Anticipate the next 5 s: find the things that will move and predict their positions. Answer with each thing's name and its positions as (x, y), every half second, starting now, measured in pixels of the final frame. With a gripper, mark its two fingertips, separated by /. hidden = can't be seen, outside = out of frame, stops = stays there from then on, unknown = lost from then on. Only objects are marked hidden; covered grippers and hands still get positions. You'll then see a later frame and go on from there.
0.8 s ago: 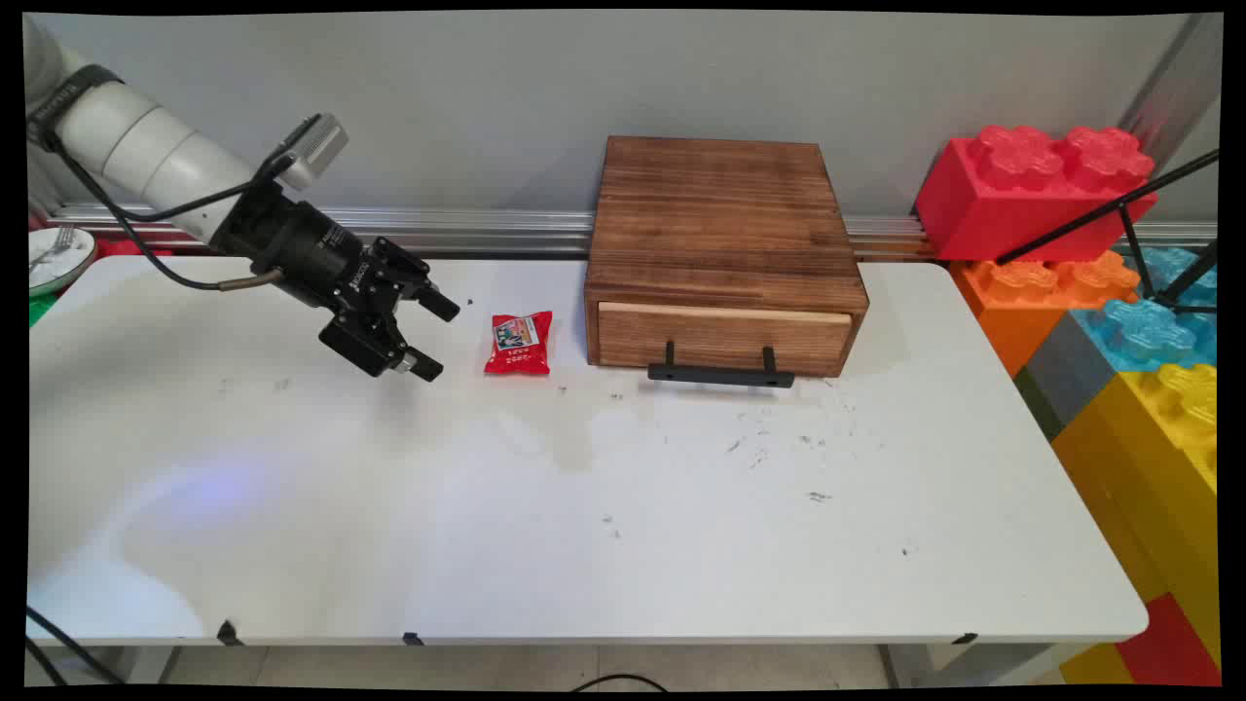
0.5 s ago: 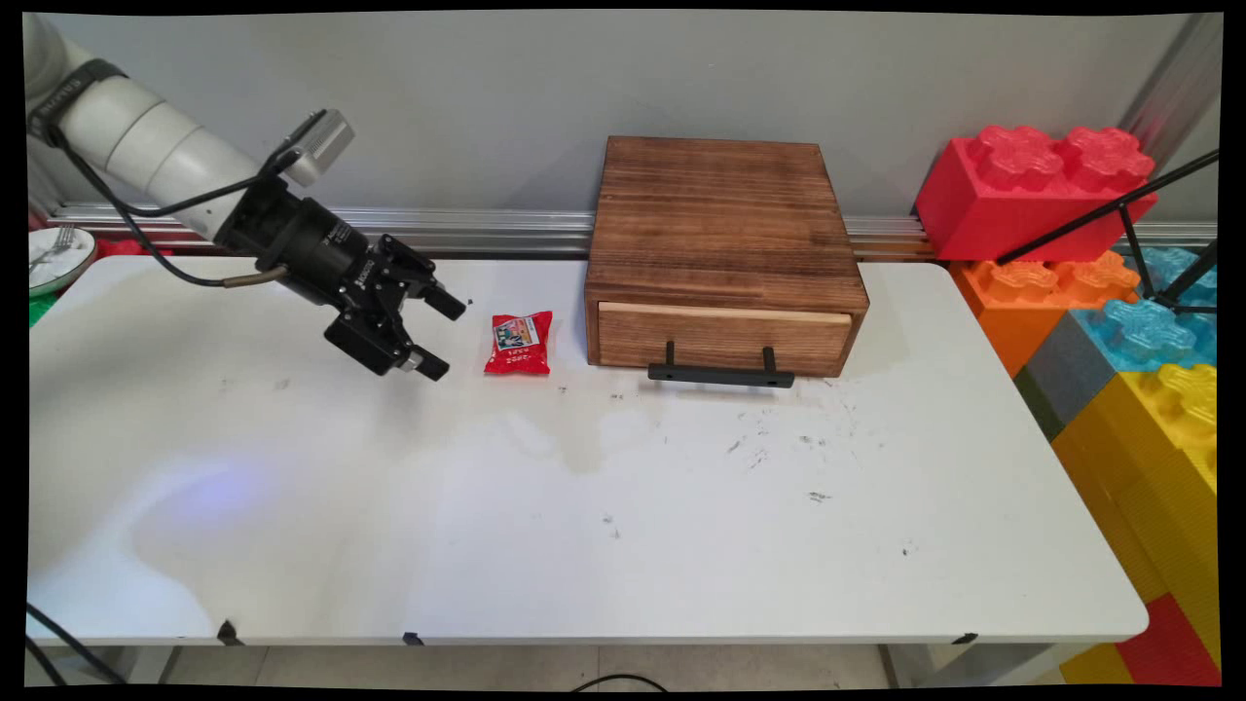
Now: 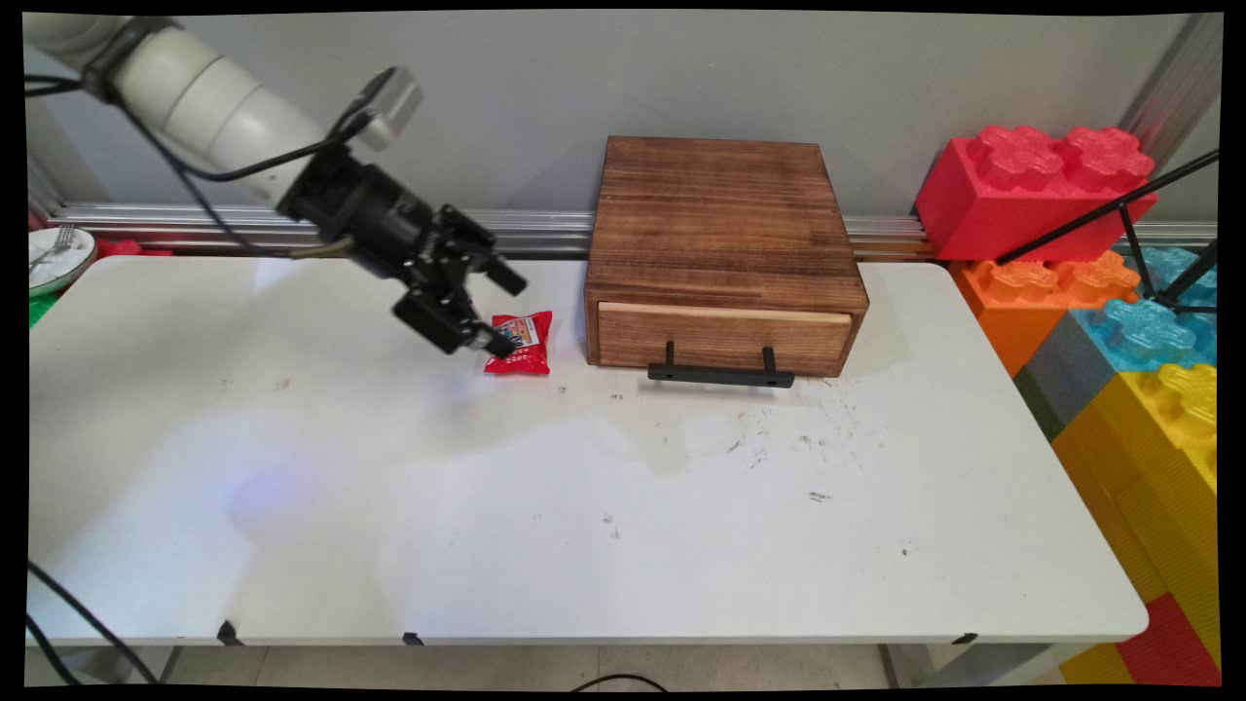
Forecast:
wooden drawer with black handle: (718, 261) (718, 261) (718, 261) (718, 261) (718, 261) (718, 261) (718, 261) (718, 262) (719, 271) (720, 290) (722, 316)
blue snack packet: hidden hidden hidden hidden hidden hidden hidden hidden hidden (679, 314) (679, 339)
black robot gripper: (520, 290)/(508, 350) (593, 276)/(591, 340) (659, 267)/(664, 335) (678, 298)/(682, 364) (689, 327)/(691, 393) (702, 347)/(704, 412) (707, 360)/(709, 422) (711, 371)/(713, 433) (711, 383)/(712, 451) (707, 405)/(709, 477) (703, 436)/(707, 513)

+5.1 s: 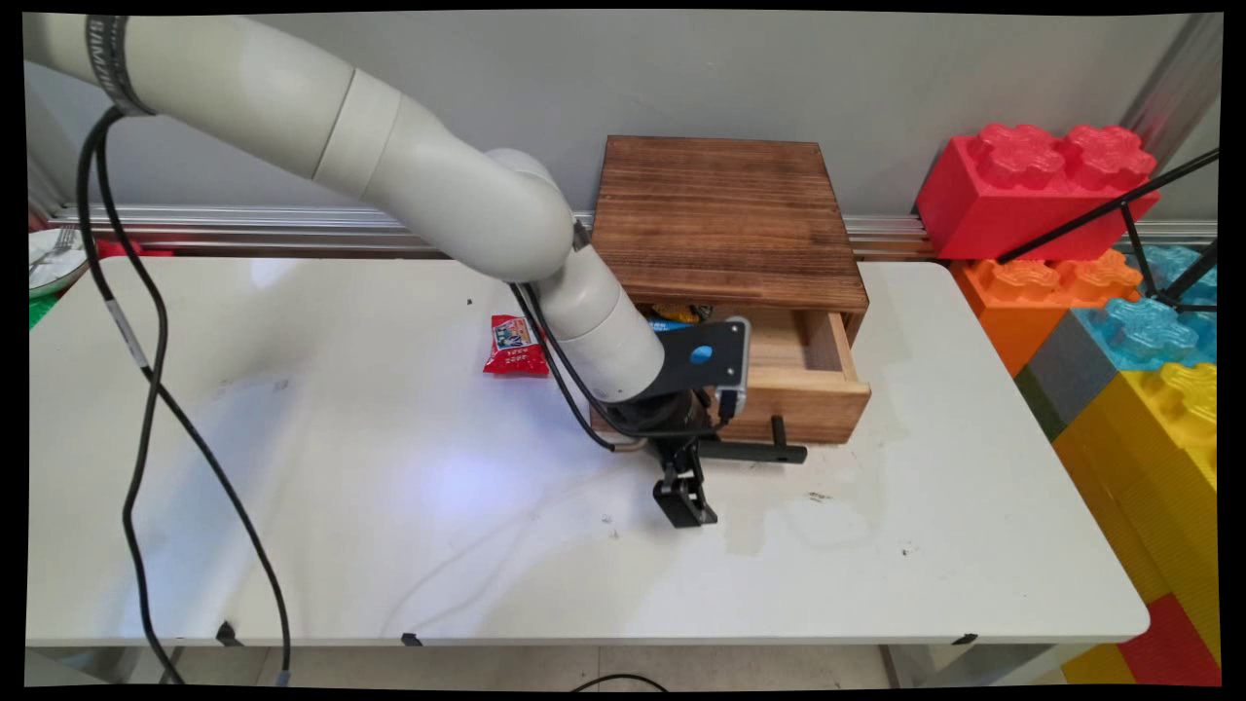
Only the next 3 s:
wooden drawer with black handle: (722, 319) (724, 339) (724, 349) (725, 362) (726, 376) (727, 392) (728, 411)
orange and green snack packet: (681, 306) (683, 322) (683, 329) (684, 341) (685, 352) (685, 366) (685, 382)
blue snack packet: (679, 343) (682, 361) (683, 370) (683, 382) (683, 395) (684, 409) (685, 426)
black robot gripper: (703, 440)/(707, 518) (717, 468)/(723, 546) (722, 481)/(728, 565) (719, 498)/(724, 585) (715, 516)/(719, 606) (712, 536)/(716, 628) (709, 561)/(714, 656)

